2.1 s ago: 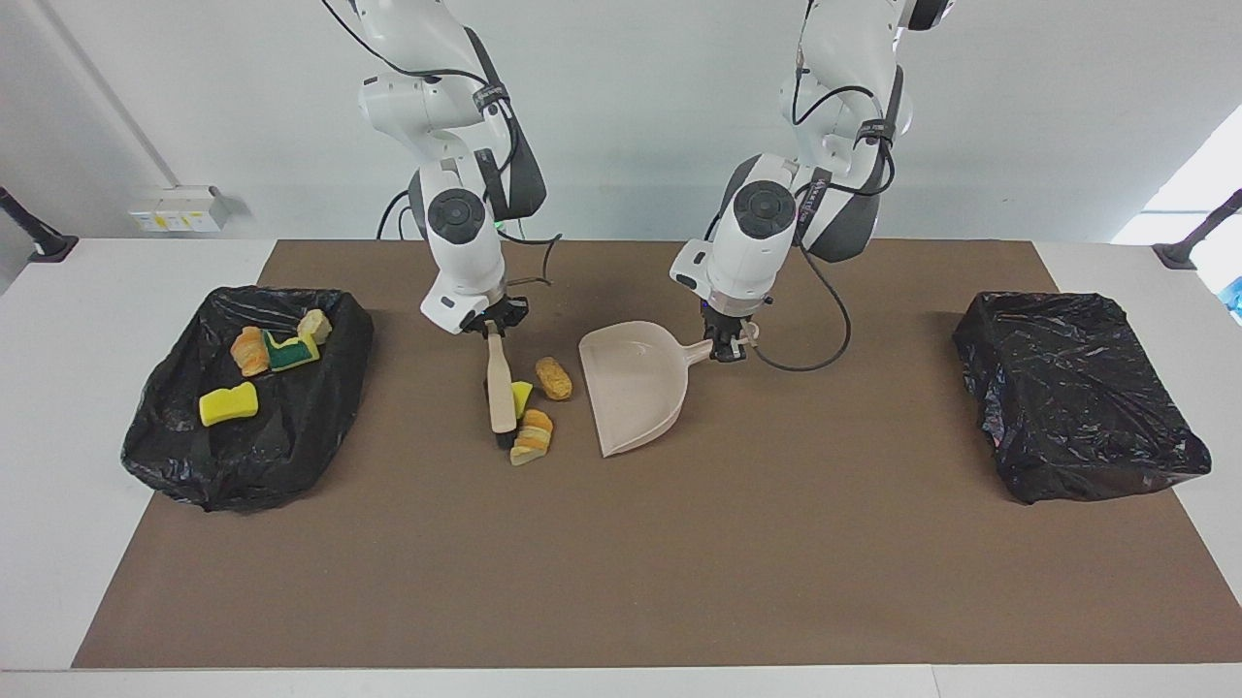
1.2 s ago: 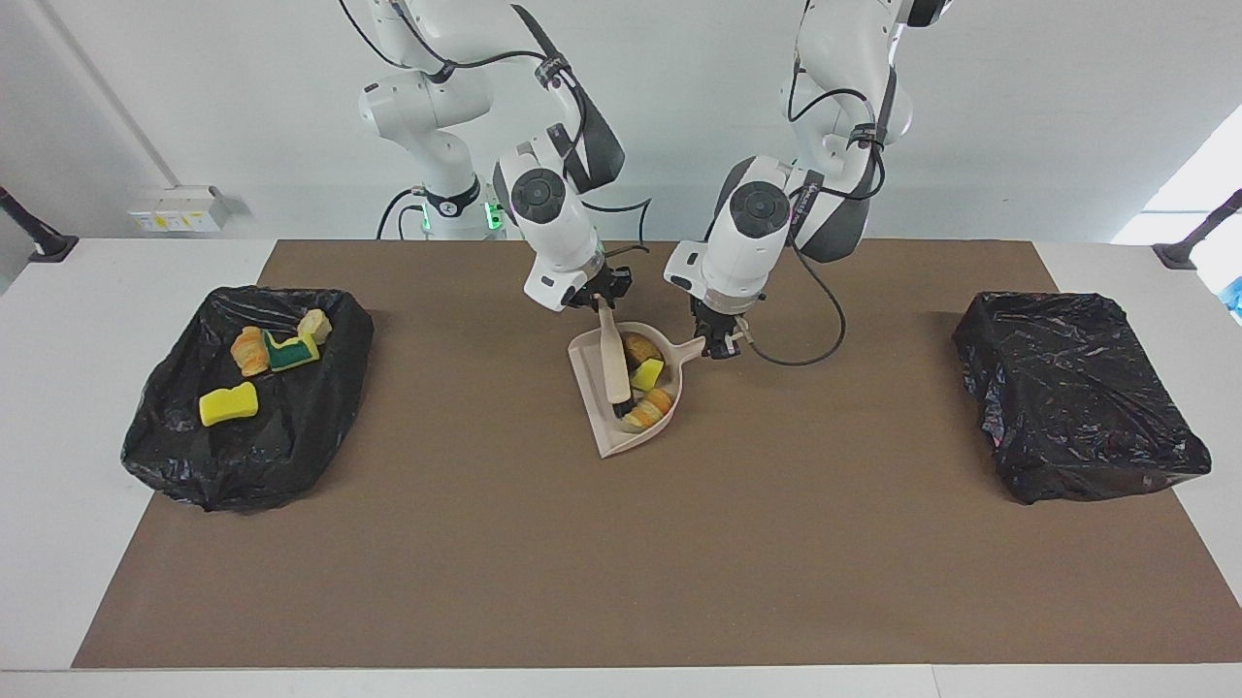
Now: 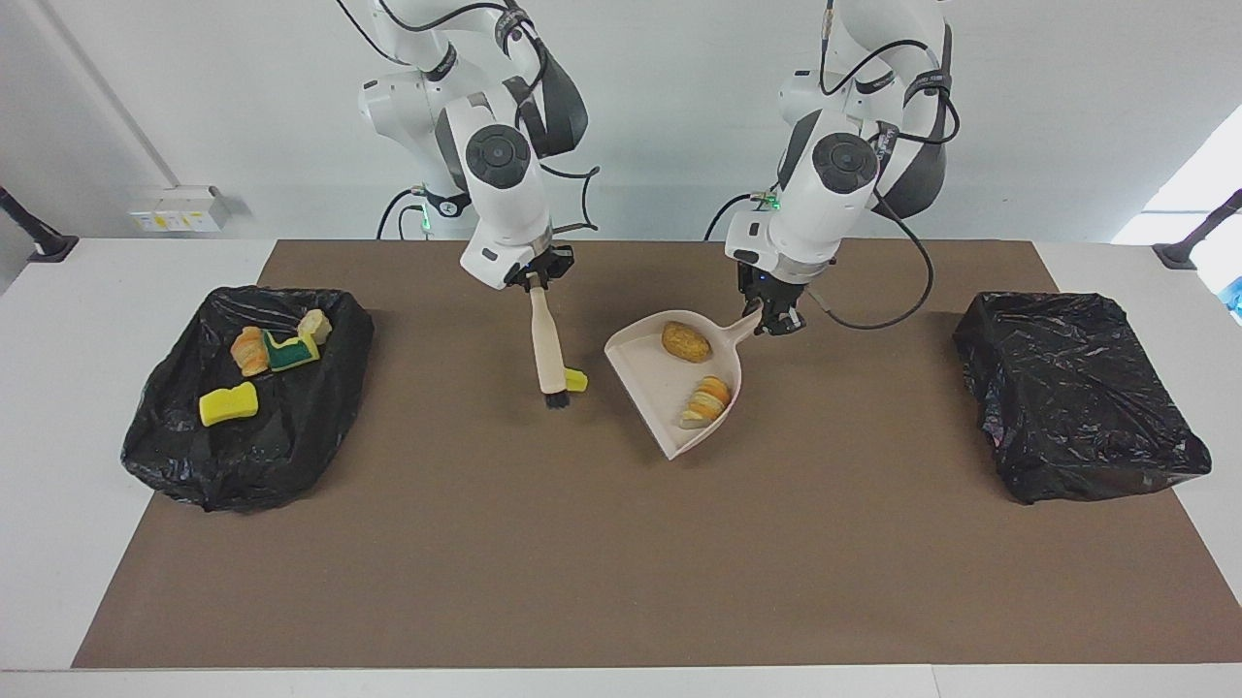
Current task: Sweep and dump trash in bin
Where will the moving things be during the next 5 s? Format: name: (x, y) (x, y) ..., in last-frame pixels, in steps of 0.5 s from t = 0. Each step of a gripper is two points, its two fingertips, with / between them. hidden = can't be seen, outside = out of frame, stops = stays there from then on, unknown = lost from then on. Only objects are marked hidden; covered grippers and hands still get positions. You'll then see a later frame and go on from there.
beige hand brush: (547, 345) (583, 339) (618, 337) (622, 315) (616, 277) (612, 247) (613, 251) (637, 259) (647, 271) (652, 284) (652, 290)
beige dustpan: (677, 378) (661, 364) (654, 364) (654, 364) (654, 364) (657, 368) (712, 399) (792, 403) (883, 374) (995, 338) (1095, 339)
brown potato: (685, 341) (671, 330) (662, 330) (664, 330) (662, 331) (663, 333) (708, 360) (779, 363) (868, 330) (976, 298) (1066, 303)
striped bread piece: (704, 401) (683, 386) (677, 386) (677, 386) (677, 386) (682, 387) (744, 418) (829, 423) (919, 395) (1030, 359) (1128, 359)
yellow sponge piece: (571, 380) (606, 376) (645, 367) (651, 353) (629, 339) (632, 339) (675, 373) (746, 378) (835, 345) (944, 312) (1034, 319)
robot's left gripper: (748, 318)/(759, 332) (726, 310)/(735, 323) (718, 308)/(727, 322) (718, 308)/(727, 322) (718, 309)/(728, 322) (719, 309)/(729, 322) (761, 328)/(775, 340) (842, 324)/(858, 336) (940, 295)/(956, 309) (1059, 260)/(1076, 274) (1159, 259)/(1179, 270)
robot's right gripper: (529, 288)/(544, 286) (565, 287)/(579, 283) (590, 291)/(603, 286) (591, 271)/(603, 265) (584, 226)/(596, 220) (582, 194)/(594, 189) (594, 196)/(607, 194) (624, 209)/(637, 207) (638, 223)/(651, 223) (640, 237)/(652, 236) (631, 244)/(659, 242)

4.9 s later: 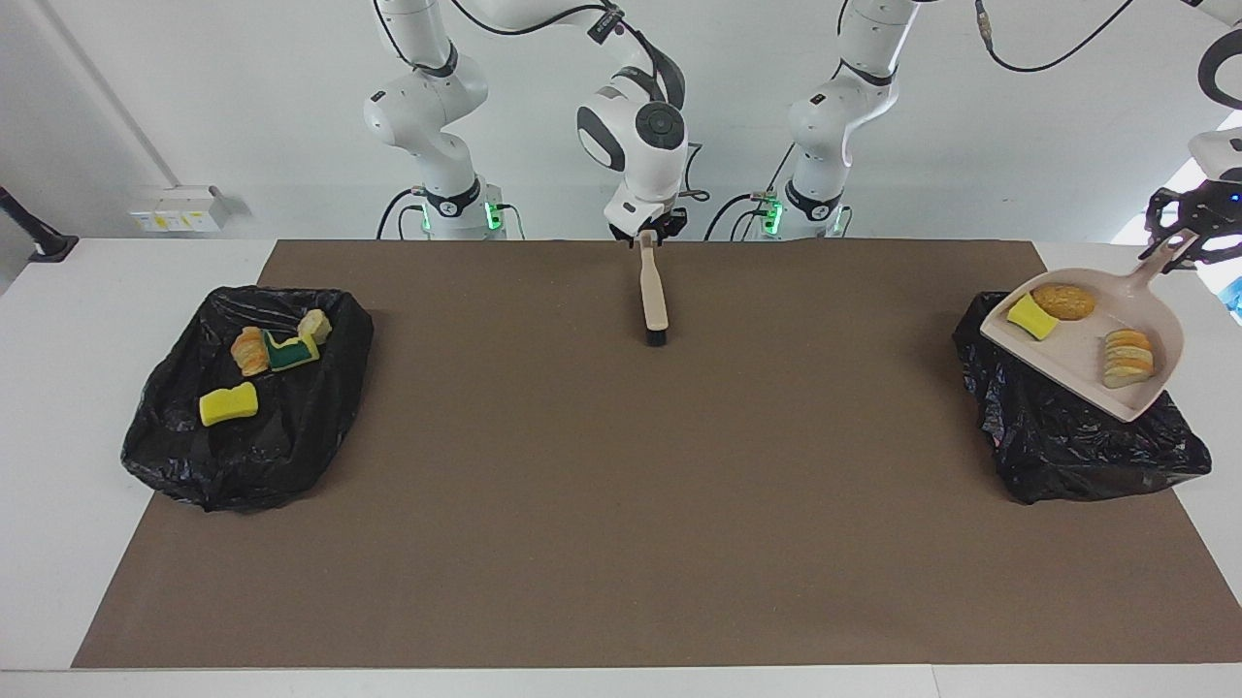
beige dustpan: (1091, 337) (1133, 355) (1159, 360) (1171, 360) (1155, 363) (1079, 363) (904, 377) (704, 416) (651, 438) (639, 443) (640, 440)
brown potato: (1063, 301) (1087, 325) (1067, 354) (1066, 371) (1073, 376) hidden (1073, 376) stops
striped bread piece: (1126, 357) (1150, 377) (1084, 393) (1038, 397) stops
yellow sponge piece: (1032, 316) (1049, 341) (1029, 355) (1013, 357) (1013, 357) hidden (1013, 357) stops
robot's left gripper: (1148, 256)/(1168, 268) (1213, 274)/(1236, 285) (1229, 278)/outside outside outside (1156, 267)/(1180, 280) (938, 282)/(960, 291) (729, 328)/(748, 334) (652, 363)/(670, 368) (645, 364)/(662, 368) (640, 362)/(663, 366)
robot's right gripper: (633, 245)/(658, 243) (615, 226)/(664, 222) (573, 218)/(626, 207) (496, 229)/(551, 207) (419, 237)/(481, 220) (348, 236)/(416, 227) (289, 236)/(358, 238) stops

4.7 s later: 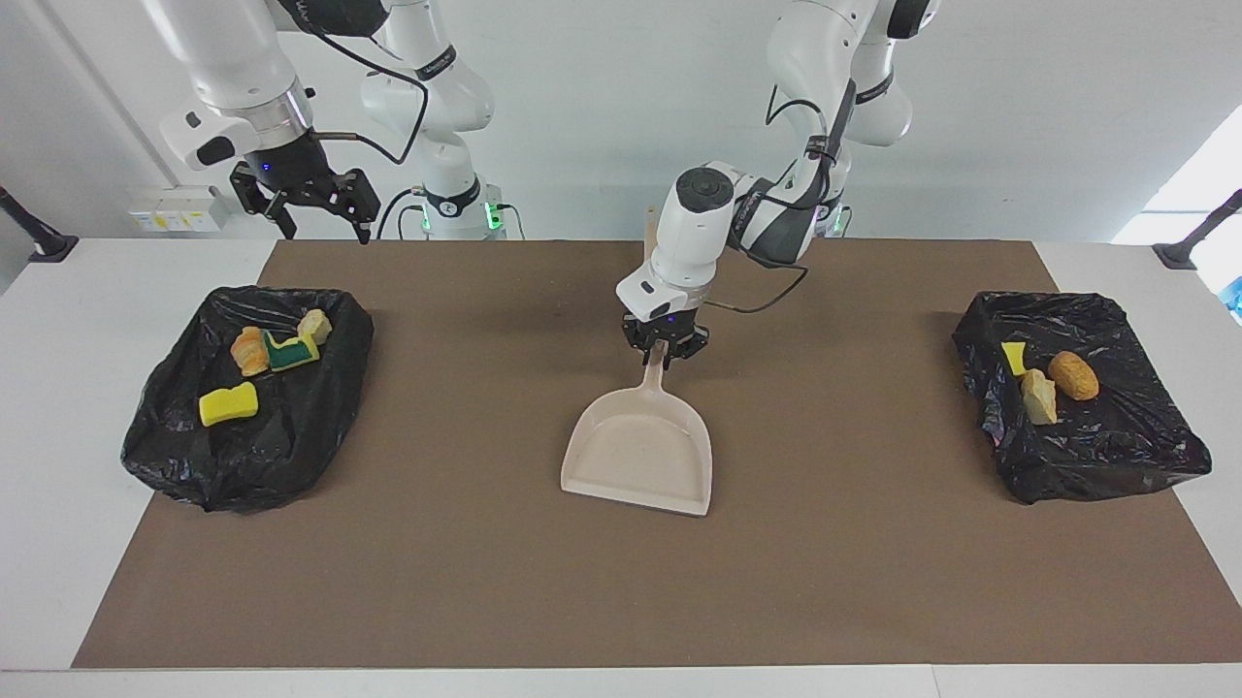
robot's left gripper: (645, 364)/(662, 367) (637, 362)/(678, 366) (705, 356)/(760, 354) (807, 319)/(863, 318) (882, 321)/(937, 321) (908, 293)/(968, 295) (936, 217)/(1003, 217) (940, 207)/(1008, 207) stops

